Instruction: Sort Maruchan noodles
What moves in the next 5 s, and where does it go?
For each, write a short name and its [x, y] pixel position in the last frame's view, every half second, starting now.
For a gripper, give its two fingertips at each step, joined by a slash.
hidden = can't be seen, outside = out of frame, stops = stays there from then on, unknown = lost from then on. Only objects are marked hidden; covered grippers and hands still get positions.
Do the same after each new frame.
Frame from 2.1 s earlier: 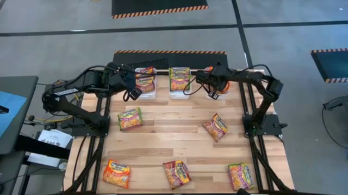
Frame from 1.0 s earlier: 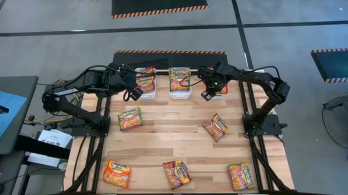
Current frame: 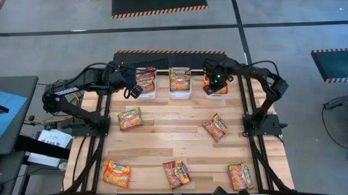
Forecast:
robot's left gripper: [132, 74]/[136, 78] [131, 73]/[135, 76] [131, 73]/[135, 76] [134, 80]/[137, 84] [130, 97]/[132, 100] [128, 105]/[131, 110] [128, 108]/[130, 112] [128, 108]/[130, 112] [128, 108]/[130, 112] [128, 110]/[130, 113] [129, 111]/[132, 115]
robot's right gripper: [214, 92]/[219, 90] [215, 90]/[219, 87] [215, 90]/[220, 87] [214, 89]/[219, 87] [211, 99]/[215, 97] [211, 122]/[216, 119] [194, 150]/[197, 146] [195, 166]/[197, 163] [199, 167]/[202, 164] [193, 170]/[195, 168] [187, 170]/[191, 168]

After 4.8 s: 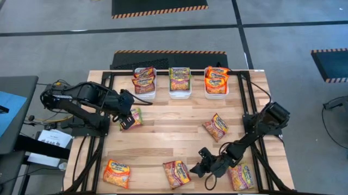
dark red noodle packet: [177, 174] [177, 174] [177, 174] [176, 174] [175, 174] [173, 170] [173, 158] [175, 142] [177, 126] [181, 116] [184, 111]
robot's left gripper: [129, 111]/[132, 115] [129, 111]/[132, 115] [129, 111]/[132, 115] [130, 110]/[133, 114] [130, 111]/[133, 115] [131, 108]/[133, 113] [129, 107]/[132, 113] [145, 109]/[145, 117] [156, 105]/[155, 113] [171, 100]/[169, 105] [181, 103]/[178, 107]
robot's right gripper: [189, 171]/[193, 169] [186, 168]/[190, 166] [185, 168]/[190, 166] [182, 176]/[187, 174] [179, 175]/[182, 174] [179, 173]/[179, 173] [171, 155]/[171, 155] [171, 133]/[171, 133] [178, 125]/[178, 125] [184, 116]/[184, 116] [186, 110]/[186, 109]

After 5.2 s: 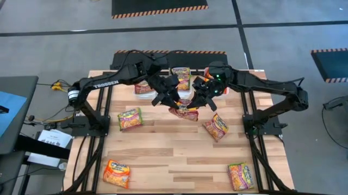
dark red noodle packet: [184, 110] [186, 107] [181, 104] [174, 101] [159, 92] [151, 88] [146, 84] [145, 85] [145, 87] stops
robot's left gripper: [182, 105]/[179, 108] [185, 101]/[184, 105] [184, 102]/[184, 102] [171, 95]/[171, 95] [156, 88]/[156, 88] [147, 88]/[147, 88] [139, 82]/[139, 82] [141, 83]/[141, 83] [145, 84]/[145, 84] [144, 85]/[146, 86] [144, 78]/[148, 80]
robot's right gripper: [187, 107]/[187, 107] [187, 105]/[187, 104] [187, 103]/[187, 102] [189, 88]/[187, 84] [191, 80]/[189, 77] [191, 82]/[189, 79] [191, 82]/[189, 79] [191, 82]/[189, 78] [191, 82]/[189, 79] stops

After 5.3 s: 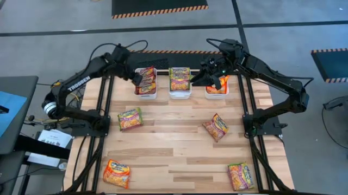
orange noodle packet: [117, 174] [117, 174] [117, 174] [117, 174] [117, 174] [117, 174] [117, 174] [117, 175] [116, 179] [115, 182] [115, 183]
robot's left gripper: [138, 77]/[142, 79] [132, 99]/[136, 102] [131, 116]/[135, 120] [123, 138]/[126, 141] [116, 146]/[117, 152] [119, 153]/[119, 158] [119, 159]/[120, 164] [118, 159]/[118, 164] [117, 166]/[117, 171] [114, 171]/[114, 176] [114, 172]/[113, 176]
robot's right gripper: [192, 85]/[190, 82] [193, 94]/[191, 90] [194, 101]/[191, 97] [194, 101]/[191, 97] [189, 109]/[187, 104] [181, 125]/[180, 121] [177, 134]/[176, 129] [175, 134]/[175, 130] [175, 134]/[175, 130] [175, 133]/[174, 128] [174, 131]/[173, 127]

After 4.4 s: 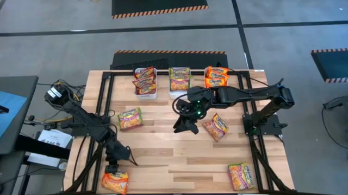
orange noodle packet: [115, 181] [115, 182] [116, 183] [125, 179] [142, 163] [155, 144] [161, 136] stops
robot's left gripper: [115, 170]/[115, 175] [113, 172]/[113, 177] [115, 177]/[115, 177] [125, 170]/[125, 170] [141, 153]/[141, 153] [152, 137]/[152, 137] [156, 130]/[156, 130] stops
robot's right gripper: [175, 133]/[174, 129] [174, 131]/[173, 127] [173, 130]/[173, 126] [173, 129]/[173, 125] [174, 115]/[174, 111] [180, 103]/[179, 101] [180, 108]/[178, 103] [176, 121]/[173, 113] [171, 129]/[169, 122] [166, 128]/[165, 122] [164, 131]/[163, 125]

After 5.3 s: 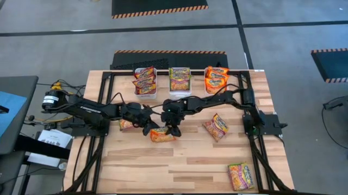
orange noodle packet: [163, 134] [163, 135] [164, 135] [167, 133] [176, 123] [184, 111] [196, 95] [209, 78] [215, 80] [216, 84] [216, 85]
robot's left gripper: [159, 127]/[159, 127] [160, 126]/[160, 126] [160, 126]/[160, 126] [163, 119]/[164, 121] [166, 110]/[166, 111] [167, 107]/[167, 109] [167, 107]/[167, 109] [167, 104]/[167, 106] [167, 101]/[167, 103] [166, 96]/[166, 98] [165, 97]/[166, 99]
robot's right gripper: [166, 135]/[165, 129] [165, 133]/[165, 132] [166, 135]/[166, 135] [168, 135]/[169, 134] [179, 125]/[179, 124] [187, 113]/[187, 113] [199, 98]/[199, 98] [213, 82]/[213, 81] [220, 79]/[220, 79] [220, 84]/[220, 84] [218, 85]/[218, 85]

